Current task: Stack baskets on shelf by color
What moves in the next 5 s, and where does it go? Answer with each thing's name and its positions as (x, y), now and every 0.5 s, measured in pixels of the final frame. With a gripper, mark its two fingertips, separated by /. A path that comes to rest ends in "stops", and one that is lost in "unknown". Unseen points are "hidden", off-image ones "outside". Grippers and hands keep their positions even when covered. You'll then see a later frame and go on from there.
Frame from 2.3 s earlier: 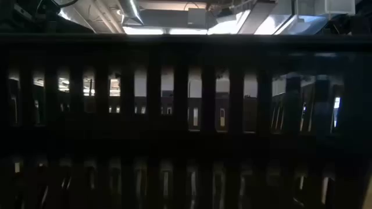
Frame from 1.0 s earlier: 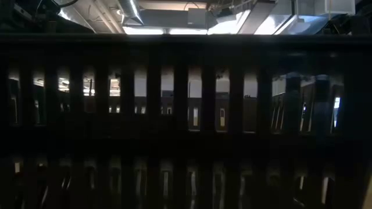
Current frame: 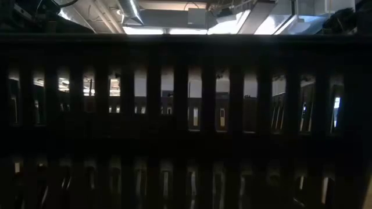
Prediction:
robot's left gripper: (91, 30)/(91, 30) (91, 30)/(91, 30) outside (106, 5)/(106, 5) stops
robot's right gripper: (288, 48)/(288, 48) (294, 21)/(294, 21) (288, 33)/(288, 33) (296, 39)/(296, 39) (304, 63)/(306, 64) (300, 83)/(308, 83) (297, 104)/(305, 104) (299, 117)/(307, 115) (300, 126)/(308, 125) (300, 127)/(301, 127) (298, 115)/(299, 115)

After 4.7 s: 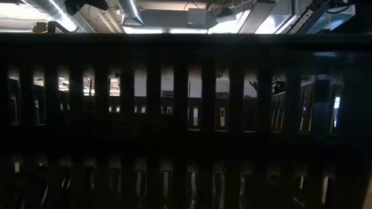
green plastic basket: hidden (298, 113) (285, 81) (255, 47) (229, 34) (221, 36) (229, 47) (235, 55) (239, 59) (231, 81) (228, 99)
robot's right gripper: (299, 126)/(300, 126) (298, 105)/(298, 105) (286, 66)/(286, 66) (259, 35)/(259, 35) (225, 21)/(225, 21) (210, 31)/(210, 31) (211, 36)/(211, 36) (215, 49)/(215, 49) (212, 58)/(212, 58) (210, 80)/(209, 80) (205, 79)/(201, 80)

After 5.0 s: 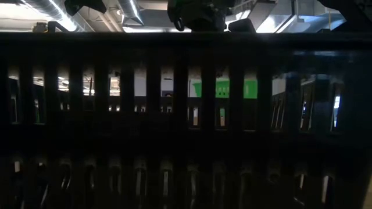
green plastic basket: (228, 99) (228, 99) (228, 99) (231, 99) (252, 98) (257, 98) stops
robot's left gripper: (107, 8)/(107, 8) (107, 8)/(107, 8) (107, 8)/(107, 8) (106, 9)/(106, 9) (106, 9)/(106, 9) (106, 9)/(106, 9) (106, 9)/(106, 9) (107, 9)/(107, 9) (107, 14)/(107, 14) (95, 16)/(95, 16) (68, 33)/(68, 33)
robot's right gripper: (205, 79)/(201, 80) (190, 73)/(189, 73) (176, 75)/(176, 75) (189, 90)/(189, 90) (219, 96)/(219, 96) (193, 76)/(193, 76) (184, 36)/(184, 36) (218, 35)/(218, 35) (238, 53)/(238, 53) (243, 32)/(243, 32) (245, 31)/(245, 31)

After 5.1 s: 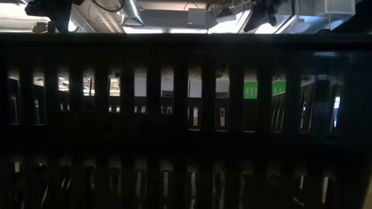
robot's left gripper: (67, 34)/(67, 34) (58, 38)/(58, 38) (60, 41)/(60, 41) (59, 43)/(61, 43) (36, 65)/(40, 65) (35, 85)/(39, 85) (26, 96)/(31, 96) (37, 98)/(39, 97) (36, 99)/(34, 99) (33, 108)/(31, 108) (39, 113)/(37, 114)

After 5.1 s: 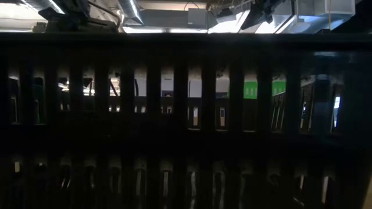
black plastic basket: hidden hidden hidden hidden hidden hidden (91, 79) (138, 57) (162, 61) (169, 79) (174, 90)
robot's left gripper: (38, 113)/(37, 114) (36, 107)/(36, 107) (41, 74)/(41, 74) (68, 58)/(68, 58) (82, 54)/(82, 54) (84, 54)/(84, 54) (99, 43)/(99, 43) (145, 29)/(145, 29) (175, 42)/(175, 42) (180, 63)/(180, 63) (185, 62)/(185, 62)

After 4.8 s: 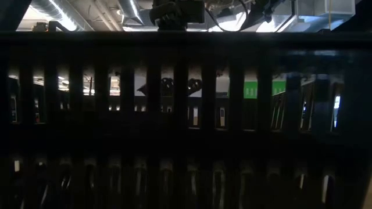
black plastic basket: (172, 88) (177, 92) (181, 96) (181, 98) (182, 99) (182, 100) (183, 100) (185, 100) stops
robot's left gripper: (185, 61)/(185, 61) (186, 69)/(186, 69) (188, 71)/(188, 71) (188, 58)/(188, 56) (139, 55)/(139, 55) (110, 69)/(110, 69) (126, 91)/(126, 91) (146, 96)/(146, 96) (156, 93)/(156, 93) (150, 45)/(150, 45) (154, 41)/(154, 41)
robot's right gripper: (241, 29)/(241, 29) (241, 29)/(241, 29) (242, 29)/(242, 29) (242, 29)/(242, 29) (242, 29)/(242, 29) (242, 29)/(242, 29) (242, 29)/(242, 29) (242, 29)/(242, 29) (242, 29)/(242, 29) (262, 9)/(262, 9) (274, 8)/(274, 8)

